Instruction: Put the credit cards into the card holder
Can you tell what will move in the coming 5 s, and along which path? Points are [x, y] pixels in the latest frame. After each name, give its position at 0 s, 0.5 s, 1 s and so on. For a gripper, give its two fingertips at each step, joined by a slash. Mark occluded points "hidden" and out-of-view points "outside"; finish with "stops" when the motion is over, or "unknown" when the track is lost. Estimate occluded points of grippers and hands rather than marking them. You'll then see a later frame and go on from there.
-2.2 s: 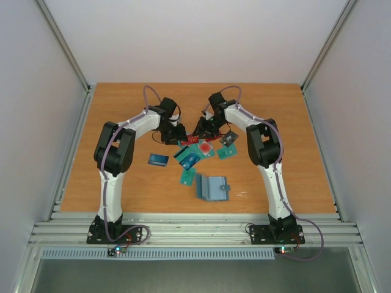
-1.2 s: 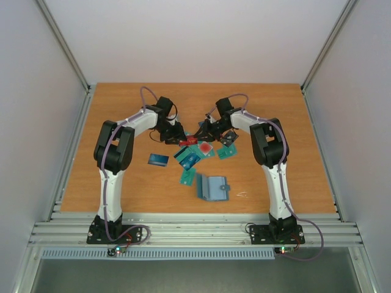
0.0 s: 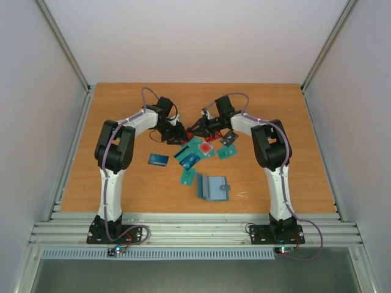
red credit card: [186, 137] [188, 137] [188, 135] [191, 147] [191, 163] [187, 172] [183, 181] [190, 180] [195, 179] [199, 180] [202, 180]
robot's left gripper: [183, 143]/[190, 140] [187, 144]/[193, 141] [183, 138]/[190, 136] [173, 135]/[179, 136] [174, 159]/[176, 163] [178, 177]/[179, 180] [180, 180]/[180, 181] [184, 179]/[184, 179] [210, 182]/[210, 182] [228, 178]/[228, 178] [209, 182]/[209, 182]
robot's right gripper: [188, 132]/[190, 133] [190, 138]/[191, 138] [188, 136]/[188, 136] [198, 143]/[198, 143] [194, 176]/[194, 176] [192, 179]/[192, 179] [189, 181]/[189, 181] [190, 180]/[189, 172] [232, 172]/[248, 168] [248, 175]/[265, 175] [227, 178]/[239, 178]

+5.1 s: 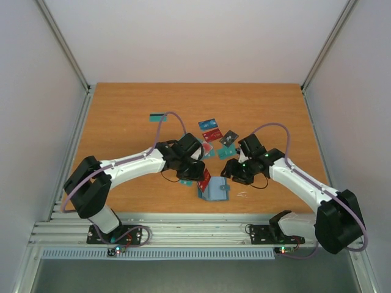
red credit card: [203, 180] [202, 182] [201, 184] [203, 186] [203, 186] [205, 186] [207, 186] [210, 187] stops
robot's left gripper: [205, 179]/[205, 179] [201, 182]/[201, 182] [202, 183]/[202, 183] [203, 185]/[203, 185] [204, 186]/[204, 186] [206, 186]/[206, 186] [208, 186]/[208, 186] [210, 186]/[210, 186] stops
robot's right gripper: [221, 178]/[231, 177] [212, 179]/[220, 179] [214, 183]/[223, 183] [216, 183]/[224, 183] [221, 186]/[229, 186] [226, 189]/[231, 188] [227, 191]/[231, 191] [226, 191]/[230, 191] [225, 191]/[229, 191] stops

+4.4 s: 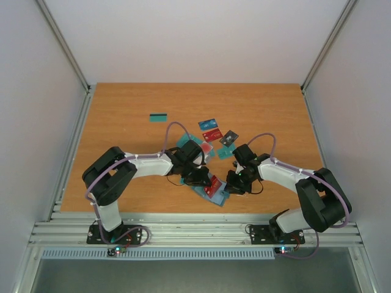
red credit card: [213, 186] [213, 187] [208, 188] [205, 187] [205, 185] [205, 184] [205, 184] [205, 184] [209, 183] stops
blue card holder: [211, 190] [210, 190] [205, 190] [203, 187] [202, 185] [201, 184] [201, 184] [201, 183] [205, 183] stops
robot's left gripper: [212, 186]/[212, 186] [212, 186]/[212, 186] [205, 189]/[211, 190] [203, 186]/[211, 188] [201, 183]/[213, 185] [200, 181]/[211, 183] [201, 183]/[210, 184] [202, 182]/[210, 183] [204, 184]/[215, 185] [204, 182]/[216, 182] [208, 180]/[208, 180]
robot's right gripper: [224, 192]/[228, 192] [223, 192]/[227, 192] [219, 190]/[223, 191] [216, 185]/[219, 186] [220, 179]/[223, 179] [223, 187]/[226, 187] [222, 192]/[223, 192] [218, 190]/[218, 190] [222, 183]/[222, 184] [223, 180]/[224, 180] [217, 184]/[218, 185]

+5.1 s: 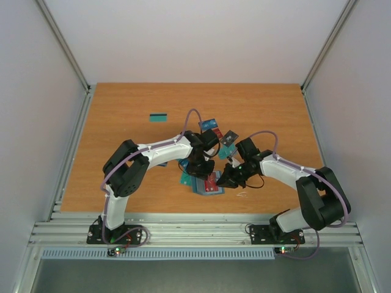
red credit card: [211, 182] [211, 182] [212, 182] [212, 182] [211, 182] [210, 182] [209, 182] [206, 181] [200, 180] stops
robot's left gripper: [208, 179]/[208, 179] [206, 181]/[206, 181] [206, 181]/[206, 181] [206, 181]/[206, 181] [206, 181]/[206, 181] [206, 181]/[206, 181] [205, 181]/[205, 181] [205, 181]/[205, 181] [200, 171]/[200, 171] [162, 152]/[162, 152] [151, 156]/[157, 155]
robot's right gripper: [217, 185]/[218, 185] [217, 185]/[219, 185] [216, 183]/[220, 184] [215, 184]/[219, 185] [214, 184]/[217, 184] [212, 185]/[215, 185] [211, 183]/[213, 183] [207, 180]/[210, 180] [202, 177]/[205, 177] [174, 161]/[177, 161] [193, 145]/[199, 144]

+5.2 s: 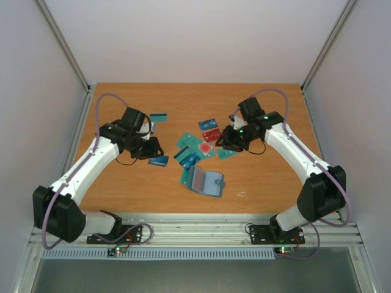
black credit card: hidden [229, 138] [229, 138] [229, 138] [229, 139] [228, 140] [226, 142] [225, 144] [224, 146] [224, 149] [224, 156]
teal credit card: [227, 151] [227, 151] [227, 151] [227, 151] [227, 151] [227, 151] [227, 153] [227, 154] [229, 154] [229, 157] [226, 165]
robot's left gripper: [158, 154]/[164, 153] [186, 139]/[192, 139] [208, 135]/[216, 134] [215, 137]/[222, 135] [218, 139]/[225, 136] [223, 140]/[230, 138] [221, 144]/[227, 141] [223, 154]/[229, 151] [218, 145]/[225, 143] [216, 150]/[223, 148] [220, 150]/[227, 149]
robot's right gripper: [216, 146]/[222, 146] [238, 147]/[244, 149] [235, 147]/[240, 150] [231, 141]/[235, 143] [232, 137]/[235, 140] [231, 138]/[234, 140] [227, 140]/[230, 142] [224, 149]/[227, 151] [225, 150]/[229, 152] [226, 144]/[229, 145] [225, 156]/[228, 158]

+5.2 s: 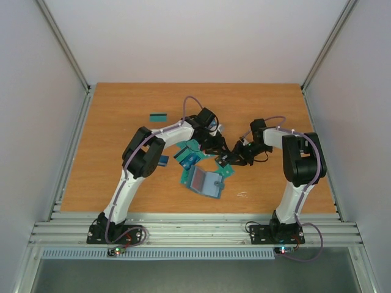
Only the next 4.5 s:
black credit card: [224, 159] [224, 160] [224, 160] [221, 157] [215, 151] [199, 167] [194, 177] [195, 179] [198, 181] [200, 183]
robot's left gripper: [223, 154]/[230, 152] [224, 158]/[230, 156] [225, 157]/[229, 156] [224, 157]/[224, 157] [218, 148]/[218, 148] [201, 165]/[201, 165] [195, 175]/[195, 175] [199, 175]/[199, 175] [203, 181]/[203, 181] [203, 181]/[203, 181]
robot's right gripper: [226, 161]/[229, 162] [226, 161]/[229, 163] [225, 161]/[228, 163] [225, 161]/[228, 162] [225, 158]/[230, 160] [211, 172]/[216, 172] [203, 179]/[206, 179] [210, 185]/[211, 185] [212, 187]/[214, 187] [212, 187]/[214, 187]

